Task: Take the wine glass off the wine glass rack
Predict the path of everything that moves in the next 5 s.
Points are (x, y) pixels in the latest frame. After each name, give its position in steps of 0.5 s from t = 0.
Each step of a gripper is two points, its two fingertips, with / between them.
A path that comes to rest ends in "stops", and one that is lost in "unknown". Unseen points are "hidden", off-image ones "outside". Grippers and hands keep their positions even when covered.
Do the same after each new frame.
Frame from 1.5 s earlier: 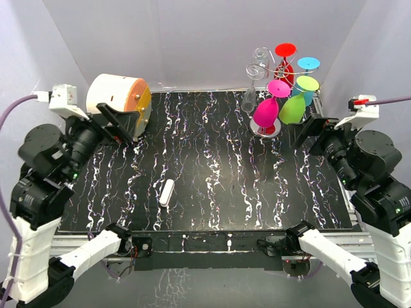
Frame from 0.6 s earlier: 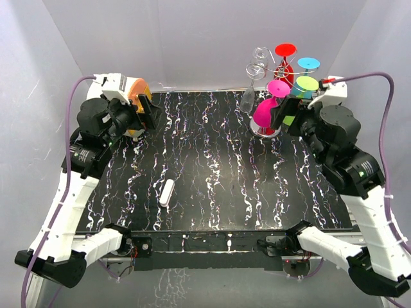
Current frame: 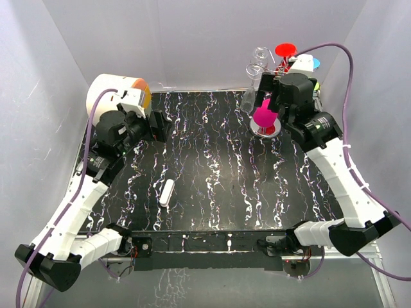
robot's left gripper: (148, 117)/(172, 122) (151, 124)/(174, 130) (152, 127)/(175, 133) stops
robot's right gripper: (261, 92)/(291, 96) (285, 83)/(306, 97) (291, 85)/(298, 97) (288, 90)/(291, 99) (287, 90)/(288, 97) (286, 90)/(287, 95) (286, 89)/(286, 92) (285, 90)/(285, 92) (284, 92)/(284, 93) (281, 91)/(281, 92) (276, 87)/(276, 88)

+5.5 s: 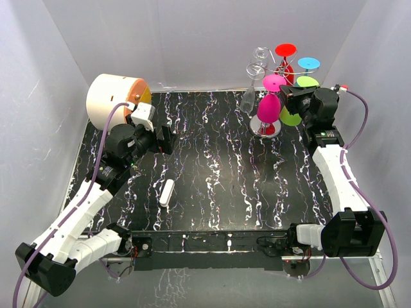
pink wine glass: (271, 101) (275, 103) (282, 99) (284, 103) (271, 125) (246, 130) (233, 126) (224, 125) (223, 126) (218, 132) (210, 137)
robot's left gripper: (154, 128)/(177, 134) (154, 128)/(177, 134) (155, 128)/(178, 135) (155, 129)/(178, 136) (161, 133)/(183, 139) (182, 149)/(197, 145) (204, 136)/(202, 127) (208, 134)/(198, 129) (205, 131)/(203, 130) (202, 129)/(201, 129) (193, 136)/(193, 136)
robot's right gripper: (282, 86)/(282, 87) (286, 87)/(286, 88) (294, 84)/(294, 85) (298, 89)/(298, 90) (278, 114)/(279, 115) (256, 125)/(256, 125) (254, 115)/(254, 115) (249, 114)/(248, 114) (248, 112)/(247, 113) (249, 113)/(243, 119) (245, 123)/(243, 135)

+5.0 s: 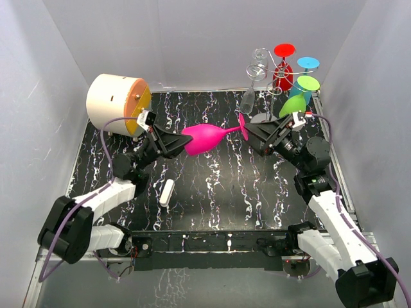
pink wine glass: (210, 137) (197, 136) (165, 145) (167, 130) (170, 125) (171, 121) stops
robot's left gripper: (192, 136)/(192, 136) (185, 133)/(186, 133) (168, 141)/(168, 141) (175, 125)/(175, 125) (175, 119)/(177, 119) (168, 113)/(184, 115) (171, 101)/(192, 106) (184, 119)/(201, 128) (189, 123)/(204, 133) (193, 125)/(207, 135) (194, 126)/(208, 136)
robot's right gripper: (245, 124)/(243, 136) (257, 128)/(271, 138) (269, 130)/(290, 137) (271, 131)/(293, 138) (273, 133)/(295, 139) (275, 126)/(299, 133) (292, 104)/(322, 112) (304, 77)/(329, 91) (321, 81)/(328, 97) (323, 72)/(324, 87) (320, 77)/(319, 88)

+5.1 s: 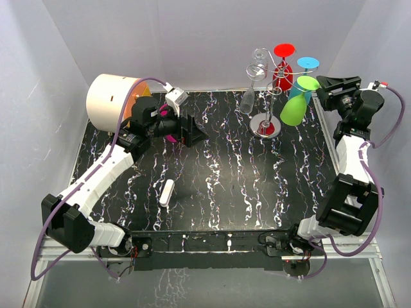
green wine glass: (297, 103) (297, 102) (297, 99) (303, 99) (300, 100) (298, 102) (295, 100) (297, 92) (303, 91) (308, 94) (302, 110)
robot's right gripper: (319, 77)/(319, 88) (315, 79)/(315, 84) (315, 81)/(315, 82) (320, 80)/(319, 81) (317, 82)/(317, 83) (315, 83)/(315, 84) (309, 78)/(309, 79) (310, 74)/(309, 75) (313, 73)/(313, 74) (326, 73)/(326, 74) (339, 86)/(339, 87)

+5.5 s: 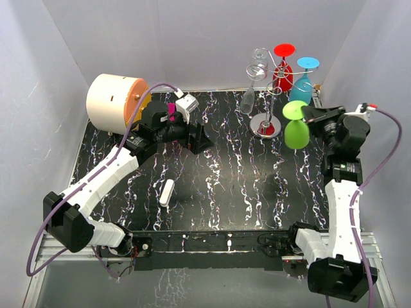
green wine glass: (296, 126) (252, 149) (224, 138) (217, 121) (218, 120) (218, 120) (213, 125) (208, 131) (197, 136) (170, 146) (166, 146)
robot's left gripper: (199, 131)/(214, 143) (197, 140)/(214, 149) (190, 143)/(198, 142) (199, 145)/(197, 137) (198, 137)/(192, 133) (198, 137)/(190, 133) (198, 133)/(190, 132) (191, 132)/(191, 132) (188, 138)/(188, 138) (169, 144)/(170, 143) (172, 140)/(173, 140)
robot's right gripper: (304, 106)/(305, 107) (257, 134)/(257, 135) (235, 118)/(234, 119) (237, 100)/(236, 101) (242, 99)/(241, 99) (242, 101)/(241, 102) (242, 106)/(241, 106) (242, 107)/(238, 109) (244, 111)/(234, 120) (251, 119)/(262, 129) (268, 117)/(285, 124)

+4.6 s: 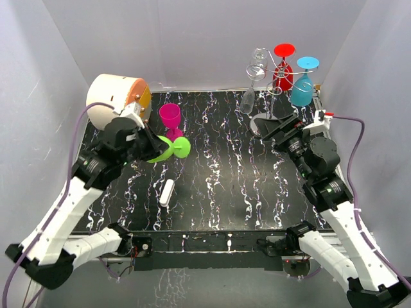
green wine glass: (164, 148) (166, 146) (164, 141) (162, 141) (162, 140) (164, 140) stops
robot's left gripper: (167, 145)/(167, 144) (174, 142)/(174, 142) (172, 141)/(172, 141) (166, 139)/(167, 139) (163, 136)/(173, 137) (160, 119)/(181, 121) (167, 107)/(188, 114) (166, 112)/(187, 120) stops
robot's right gripper: (256, 118)/(270, 127) (267, 115)/(284, 123) (259, 109)/(277, 117) (267, 107)/(287, 115) (265, 110)/(286, 117) (270, 114)/(293, 122) (291, 98)/(320, 106) (252, 89)/(281, 88) (246, 76)/(272, 74) (243, 71)/(270, 66) (242, 76)/(269, 70)

